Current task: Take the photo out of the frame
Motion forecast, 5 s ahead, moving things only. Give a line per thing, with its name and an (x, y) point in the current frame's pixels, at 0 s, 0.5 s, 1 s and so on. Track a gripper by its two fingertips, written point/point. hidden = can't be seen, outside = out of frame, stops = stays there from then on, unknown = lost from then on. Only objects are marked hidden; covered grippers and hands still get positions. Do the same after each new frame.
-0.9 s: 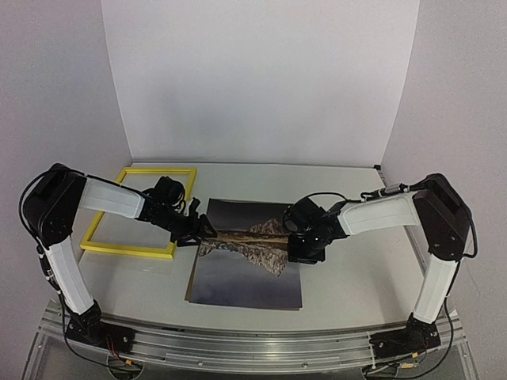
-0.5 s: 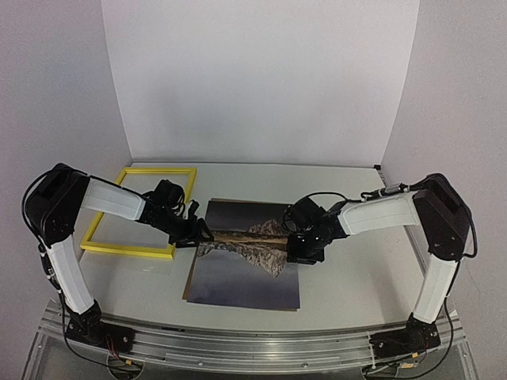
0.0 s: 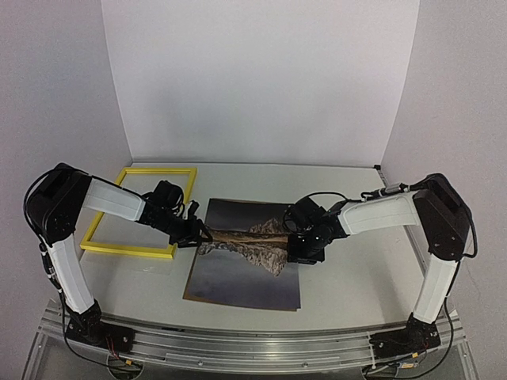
mountain landscape photo: (247, 252) (245, 253) (243, 244) (242, 235) (244, 233) (260, 237) (306, 201) (345, 219) (351, 235) (346, 235) (343, 235)
robot's left gripper: (202, 243)/(212, 239) (199, 244)/(207, 242) (199, 245)/(207, 242) (199, 244)/(207, 242) (199, 244)/(207, 242) (194, 243)/(210, 238) (178, 222)/(203, 215) (180, 222)/(205, 216) (182, 228)/(206, 224) (176, 219)/(202, 214) (147, 200)/(175, 190)
robot's right gripper: (288, 260)/(296, 261) (286, 261)/(295, 262) (280, 255)/(288, 257) (269, 239)/(277, 243) (257, 218)/(262, 222) (274, 232)/(274, 232) (316, 190)/(316, 190) (375, 203)/(375, 203) (381, 227)/(386, 231) (403, 179)/(426, 193) (409, 211)/(429, 230)

